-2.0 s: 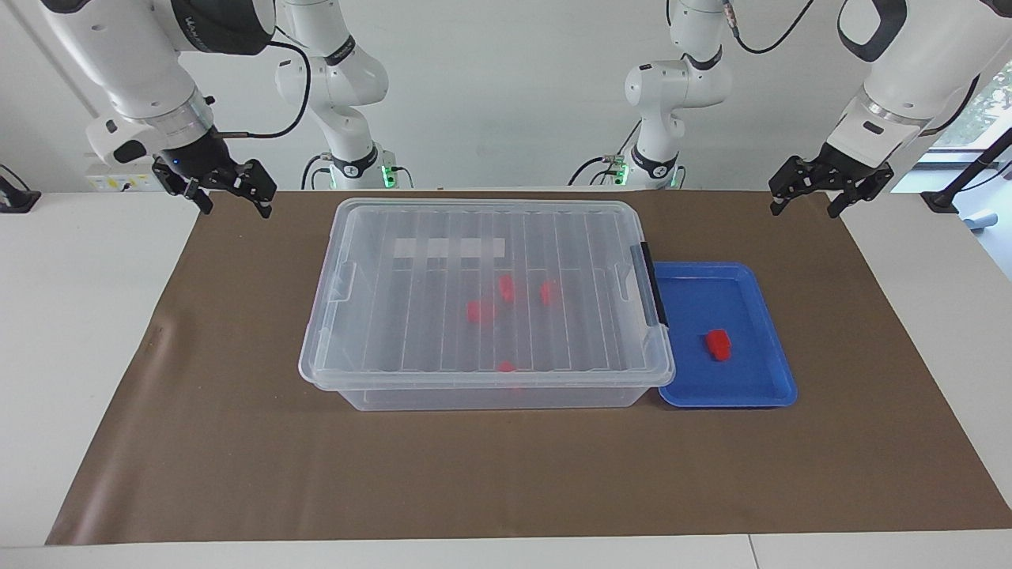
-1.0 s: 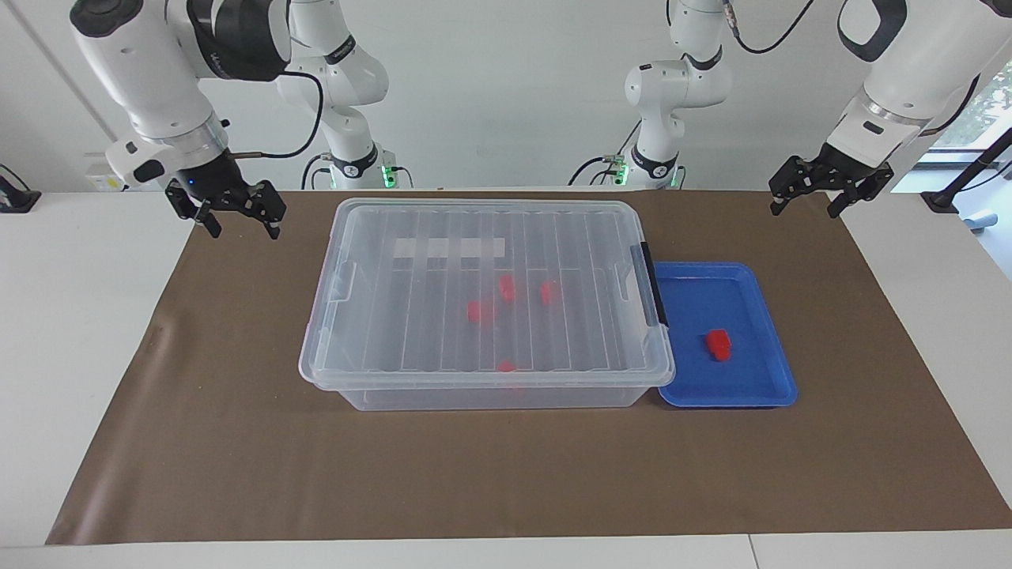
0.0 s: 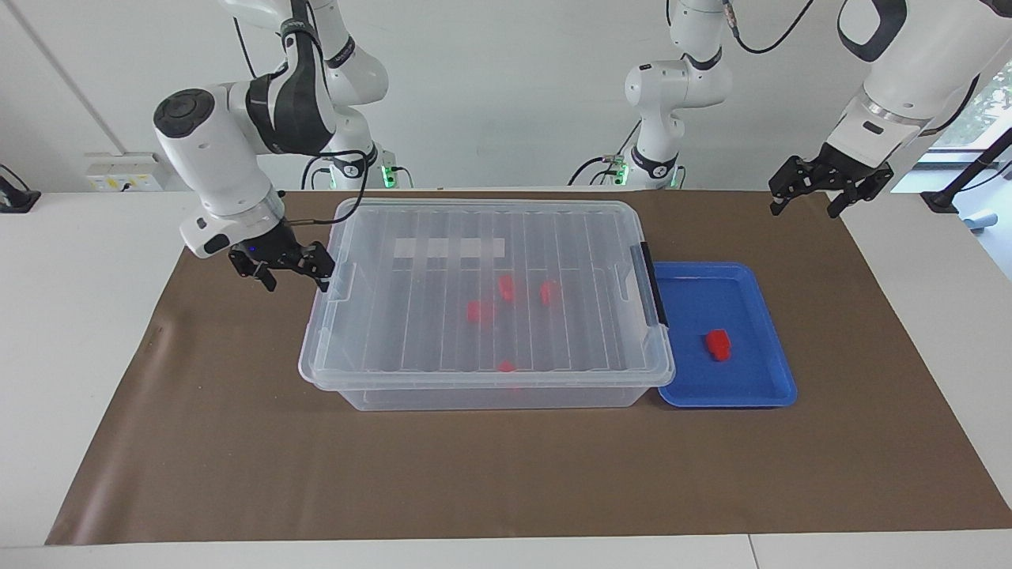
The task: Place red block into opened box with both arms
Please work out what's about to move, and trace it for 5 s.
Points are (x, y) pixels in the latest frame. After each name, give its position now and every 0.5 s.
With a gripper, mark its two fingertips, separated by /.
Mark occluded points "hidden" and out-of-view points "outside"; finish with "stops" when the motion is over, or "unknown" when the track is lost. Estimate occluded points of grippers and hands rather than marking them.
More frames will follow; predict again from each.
clear plastic lid: (487, 289) (487, 289) (481, 289) (462, 289) (439, 289) (418, 289) (392, 289) (377, 289) (369, 289) stops
red block: (718, 343) (718, 343) (718, 343) (718, 343) (718, 343) (718, 343) (718, 343) (718, 344) (723, 347) (743, 311) (710, 286)
robot's left gripper: (781, 209)/(835, 211) (781, 209)/(835, 211) (779, 221)/(833, 222) (746, 263)/(796, 264) (711, 313)/(756, 314) (699, 339)/(741, 339) (700, 343)/(741, 341) (706, 346)/(730, 344) (717, 348)/(732, 347) (733, 309)/(751, 309) (690, 281)/(710, 283)
robot's right gripper: (281, 291)/(330, 291) (282, 294)/(330, 294) (273, 295)/(323, 294) (247, 296)/(298, 294) (230, 296)/(281, 293) (205, 295)/(257, 290) (182, 293)/(234, 286) (169, 292)/(222, 285) (164, 291)/(218, 284) (163, 291)/(216, 284) (169, 276)/(226, 269)

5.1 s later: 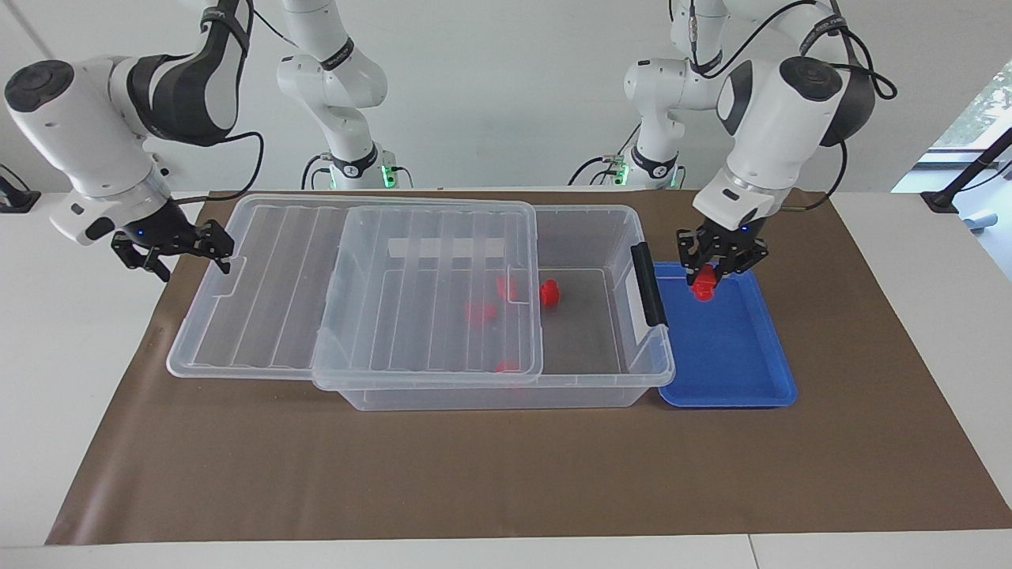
clear plastic lid: (367, 289) (367, 289) (367, 289) (367, 289) (367, 289) (367, 289) (367, 289) (369, 289) (391, 289) (431, 290) (454, 291)
red block: (704, 283) (620, 312) (584, 335) (574, 344) stops
robot's left gripper: (676, 281)/(696, 283) (600, 308)/(618, 310) (574, 337)/(590, 337) (564, 346)/(580, 347) (559, 333)/(602, 333) (580, 282)/(627, 282) (665, 257)/(713, 253) (747, 243)/(798, 240) (773, 218)/(827, 218) stops
robot's right gripper: (174, 272)/(231, 266) (176, 228)/(235, 224) (193, 214)/(250, 212) (186, 214)/(244, 213) (183, 224)/(217, 222) (170, 247)/(171, 247) (174, 279)/(175, 279) (198, 288)/(199, 288) (227, 292)/(228, 292) (269, 295)/(270, 295) (284, 294)/(285, 294)

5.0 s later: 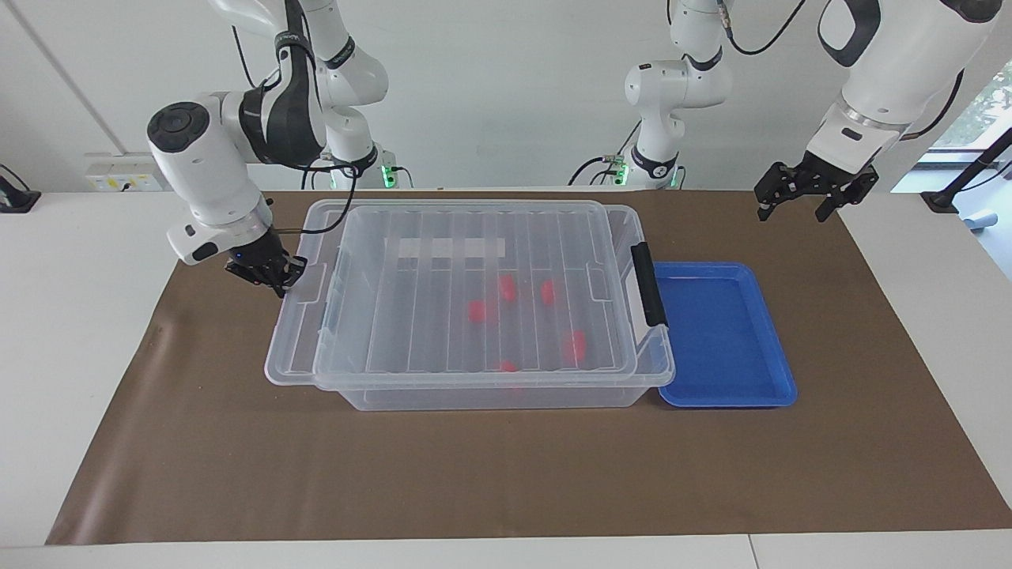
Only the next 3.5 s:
clear plastic lid: (454, 291) (467, 291) (475, 289) (483, 289) stops
robot's right gripper: (284, 294)/(285, 294) (296, 294)/(297, 294) (307, 293)/(307, 293) (312, 292)/(312, 292) (295, 270)/(296, 270) (260, 217)/(267, 218) (216, 210)/(263, 215) (187, 211)/(243, 215)

